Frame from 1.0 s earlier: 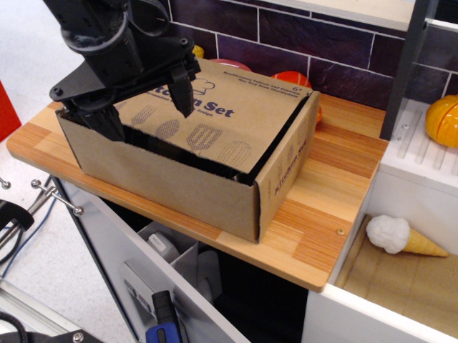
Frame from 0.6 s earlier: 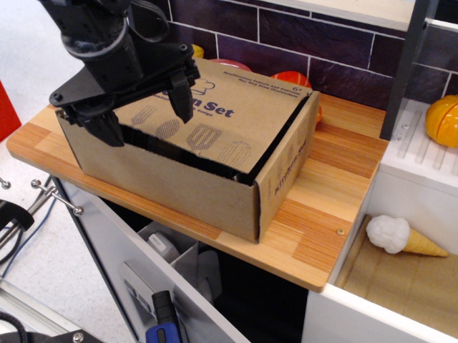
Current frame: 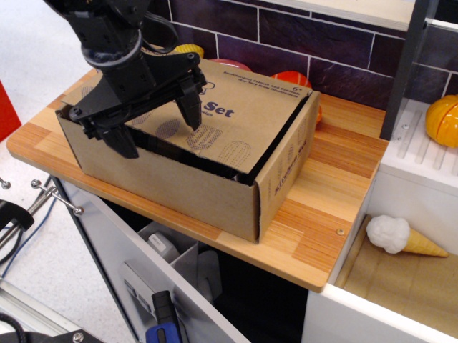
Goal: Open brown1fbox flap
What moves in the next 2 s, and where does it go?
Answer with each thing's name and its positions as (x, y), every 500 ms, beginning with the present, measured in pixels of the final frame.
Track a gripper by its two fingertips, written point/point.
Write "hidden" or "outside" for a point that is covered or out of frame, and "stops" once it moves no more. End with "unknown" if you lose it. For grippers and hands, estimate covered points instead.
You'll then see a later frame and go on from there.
brown cardboard box flap: (196, 104) (195, 103) (195, 94) (207, 56) (231, 21)
black robot gripper: (133, 158)/(195, 129) (135, 150)/(194, 120) (134, 134)/(192, 99) (155, 71)/(210, 34) outside

